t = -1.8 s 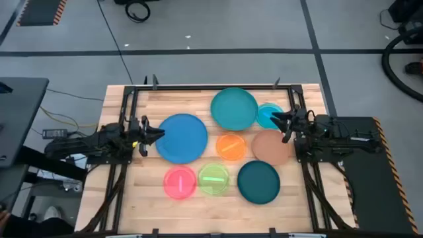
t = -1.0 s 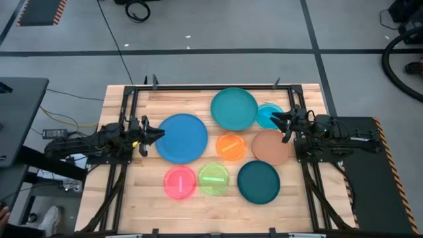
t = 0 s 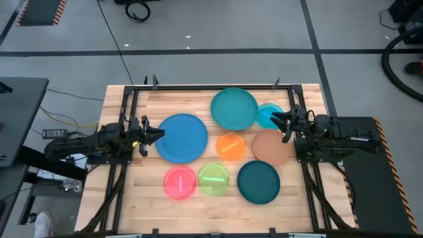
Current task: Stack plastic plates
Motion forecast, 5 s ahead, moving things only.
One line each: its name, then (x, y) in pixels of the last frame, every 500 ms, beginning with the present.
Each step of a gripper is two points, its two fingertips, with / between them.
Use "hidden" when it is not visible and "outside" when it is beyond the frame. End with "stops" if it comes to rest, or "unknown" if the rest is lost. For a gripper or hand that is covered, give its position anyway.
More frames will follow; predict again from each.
robot's left gripper: (165, 131)/(165, 134) (165, 131)/(165, 134) (165, 131)/(164, 133) (164, 129)/(163, 131) (163, 130)/(162, 132) (167, 125)/(167, 128) (178, 117)/(179, 120) (199, 119)/(200, 121) (214, 119)/(215, 122) (223, 120)/(223, 123) (223, 122)/(223, 129)
robot's right gripper: (270, 117)/(272, 113) (270, 117)/(272, 113) (270, 117)/(272, 113) (270, 117)/(272, 113) (271, 116)/(272, 112) (274, 112)/(275, 108) (261, 125)/(262, 121) (252, 129)/(254, 125) (249, 130)/(252, 126) (249, 135)/(251, 130) (249, 131)/(251, 126)

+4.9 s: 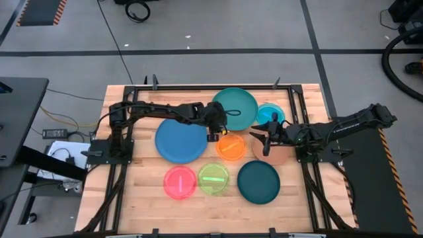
large teal plate: (234, 109) (234, 109) (233, 109) (227, 105) (215, 102) (198, 109) (183, 121) (181, 127) (182, 132) stops
robot's left gripper: (222, 121)/(223, 128) (224, 123)/(224, 129) (219, 124)/(218, 129) (217, 123)/(217, 124) (214, 123)/(214, 124) (199, 131)/(199, 131) (187, 143)/(187, 143) (183, 156)/(184, 157) (185, 156)/(186, 160) (196, 157)/(197, 163) (218, 154)/(217, 161)
robot's right gripper: (249, 132)/(251, 127) (247, 133)/(248, 127) (245, 135)/(246, 129) (244, 135)/(245, 129) (244, 130)/(246, 124) (244, 130)/(246, 125) (246, 119)/(248, 114) (246, 113)/(248, 107) stops

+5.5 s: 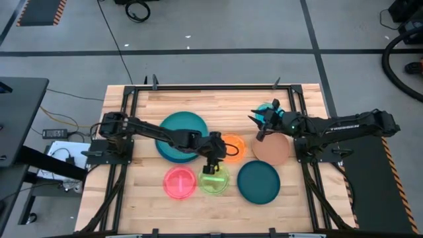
dark teal plate: (258, 182) (258, 182) (258, 182) (258, 182) (258, 182) (257, 182) (253, 179) (245, 166) (229, 151) (211, 142) (195, 136)
robot's left gripper: (224, 155)/(223, 162) (230, 164)/(227, 169) (241, 182)/(236, 186) (243, 185)/(238, 190) (241, 186)/(237, 190) (240, 185)/(235, 188) (236, 185)/(236, 185) (231, 177)/(231, 178) (217, 166)/(217, 167) (206, 159)/(206, 159) (191, 152)/(191, 153)
robot's right gripper: (249, 116)/(251, 110) (253, 127)/(255, 122) (254, 128)/(256, 124) (257, 126)/(258, 121) (258, 126)/(259, 121) (258, 126)/(258, 121) (258, 126)/(258, 121) (258, 126)/(259, 122) (258, 124)/(259, 118) (257, 117)/(258, 112) (254, 118)/(256, 112)

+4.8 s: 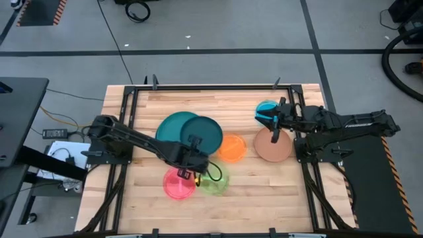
dark teal plate: (202, 136) (185, 136) stops
peach plate: (273, 144) (273, 144) (273, 144) (273, 144) (273, 144) (273, 144) (268, 144) (262, 144) (256, 144) (249, 146) (246, 146)
small orange plate: (231, 147) (231, 147) (231, 147) (231, 147) (231, 147) (231, 147) (229, 148) (227, 149) (225, 149) (217, 147) (214, 148)
robot's left gripper: (197, 154)/(197, 155) (184, 152)/(184, 152) (183, 151)/(183, 152) (183, 150)/(183, 153) (182, 149)/(182, 153) (189, 149)/(188, 153) (192, 149)/(191, 153) stops
robot's right gripper: (255, 117)/(257, 112) (254, 118)/(255, 112) (254, 117)/(256, 112) (254, 117)/(256, 112) (254, 119)/(255, 114) (251, 123)/(253, 119) (259, 127)/(262, 123) (263, 130)/(266, 126) (259, 133)/(262, 129) (254, 132)/(255, 131) (253, 133)/(253, 133)

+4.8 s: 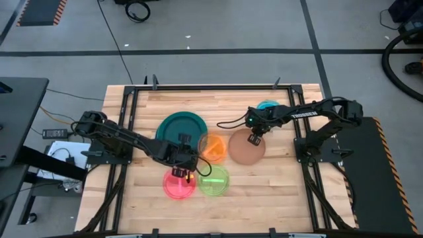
peach plate: (247, 147) (244, 145) (241, 143) (239, 142) (237, 144) (235, 146) (235, 145) (231, 142) (210, 133) (188, 133) (181, 132)
small orange plate: (213, 147) (215, 148) (218, 149) (223, 148) (226, 148) stops
robot's left gripper: (191, 151)/(190, 156) (204, 153)/(203, 158) (211, 154)/(210, 158) (221, 157)/(219, 162) (228, 153)/(223, 159) (226, 150)/(222, 152) (224, 150)/(223, 151) (223, 149)/(222, 150) (204, 143)/(204, 145) (185, 144)/(185, 146) (178, 142)/(178, 144)
robot's right gripper: (254, 133)/(254, 132) (252, 134)/(253, 133) (250, 128)/(251, 128) (247, 129)/(248, 128) (245, 130)/(245, 130) (244, 132)/(244, 132) (241, 132)/(243, 130) (242, 127)/(245, 123) (249, 122)/(252, 117) (248, 118)/(251, 113) (247, 112)/(250, 107)

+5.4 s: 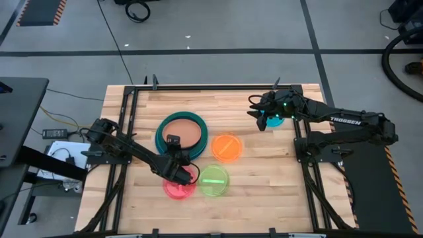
robot's left gripper: (179, 141)/(179, 145) (178, 144)/(178, 152) (178, 143)/(178, 150) (180, 160)/(180, 168) (172, 175)/(173, 183) (172, 190)/(170, 198) (177, 197)/(174, 205) (183, 197)/(180, 205) (179, 192)/(177, 200) (171, 191)/(170, 196) (169, 193)/(169, 195)
robot's right gripper: (247, 113)/(249, 108) (247, 113)/(249, 108) (247, 113)/(249, 108) (247, 113)/(249, 108) (246, 111)/(248, 106) (243, 96)/(245, 90) (244, 91)/(247, 85) (244, 93)/(246, 87) (243, 91)/(246, 85) (244, 88)/(247, 81) (244, 87)/(247, 81)

